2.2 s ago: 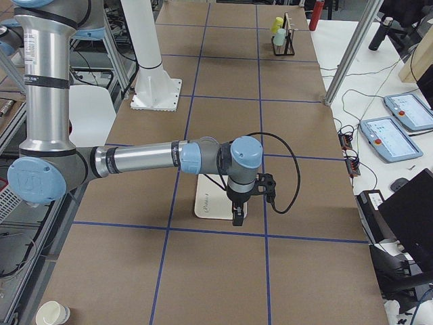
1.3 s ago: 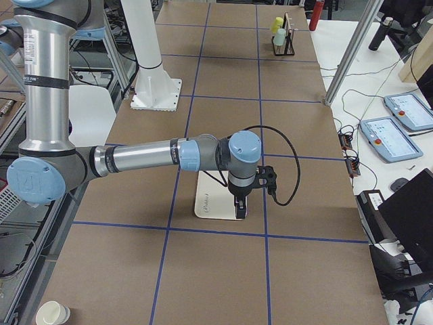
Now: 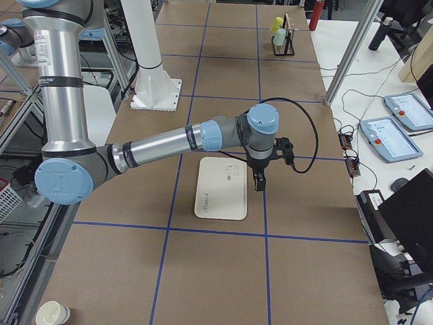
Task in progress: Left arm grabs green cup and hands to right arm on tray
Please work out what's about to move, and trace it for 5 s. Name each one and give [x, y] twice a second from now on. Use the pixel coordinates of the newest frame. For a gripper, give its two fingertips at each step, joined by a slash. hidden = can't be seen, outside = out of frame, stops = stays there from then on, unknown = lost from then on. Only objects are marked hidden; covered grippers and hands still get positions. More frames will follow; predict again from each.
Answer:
robot's left gripper: outside outside/[274, 0] [287, 8]/[285, 15] [289, 23]/[288, 31] [286, 26]/[284, 35] [283, 27]/[282, 37] [282, 30]/[280, 39] stops
robot's right gripper: [254, 165]/[260, 186] [261, 158]/[268, 178] [264, 155]/[272, 174] stops

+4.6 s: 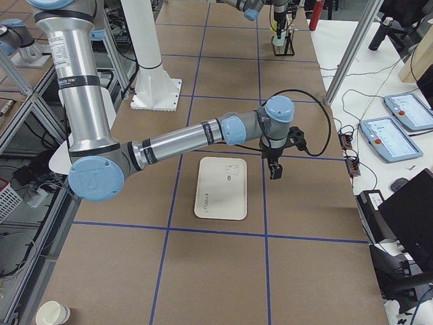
pale green cup: [279, 37] [279, 37] [276, 29] [275, 20] [276, 16] [274, 21] [263, 30] [252, 34] [244, 34] [237, 32] [230, 31]
robot's left gripper: [281, 32]/[280, 39] [281, 31]/[280, 38] [279, 25]/[277, 31] [275, 11]/[274, 17] [276, 10]/[277, 14] [273, 17]/[276, 19] [262, 28]/[265, 26] [250, 34]/[253, 30] [243, 30]/[248, 23] [238, 27]/[244, 19] [228, 31]/[234, 23]
robot's right gripper: [264, 159]/[272, 178] [264, 159]/[272, 178] [264, 158]/[272, 177] [264, 158]/[272, 177] [268, 153]/[275, 172] [275, 131]/[276, 150] [273, 95]/[270, 115] [264, 61]/[261, 82] [247, 41]/[245, 61] [235, 27]/[231, 45] [234, 21]/[230, 38]

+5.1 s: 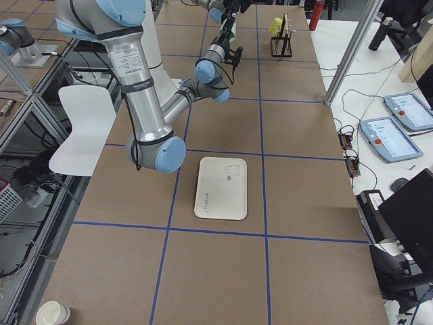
pale green cup: [229, 30] [228, 30] [227, 30] [227, 30] [227, 30] [226, 30] [226, 30] [228, 33] [230, 36] [232, 40] [240, 60]
robot's right gripper: [234, 21]/[230, 38] [232, 21]/[228, 38] [230, 21]/[226, 36] [228, 20]/[224, 32] [227, 19]/[224, 30] [227, 19]/[224, 30] [227, 19]/[224, 28] [226, 22]/[225, 25] [225, 23]/[225, 24] [230, 31]/[229, 31] [246, 57]/[246, 58]

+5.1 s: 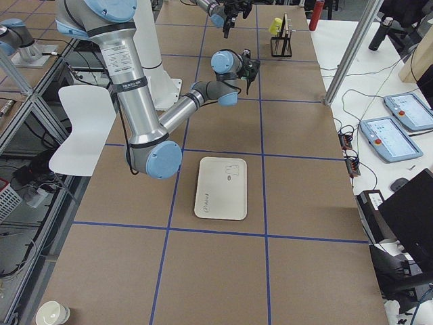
pale green cup: [242, 66] [250, 86] [249, 106] [240, 125] [231, 143] [226, 161] [225, 179] [225, 183] [225, 183] [225, 183] hidden
robot's left gripper: [226, 37]/[232, 27] [237, 45]/[238, 39] [249, 40]/[249, 39] [257, 28]/[254, 31] [259, 12]/[254, 17] outside/[253, 2] outside/[252, 0] outside/[252, 0] outside outside outside
robot's right gripper: [249, 64]/[249, 65] [254, 86]/[254, 87] [256, 97]/[256, 97] [243, 112]/[243, 113] [230, 135]/[230, 135] [226, 163]/[226, 164] [225, 174]/[225, 176] [226, 160]/[228, 174] [233, 158]/[236, 175] [240, 174]/[245, 194] [234, 197]/[239, 219]

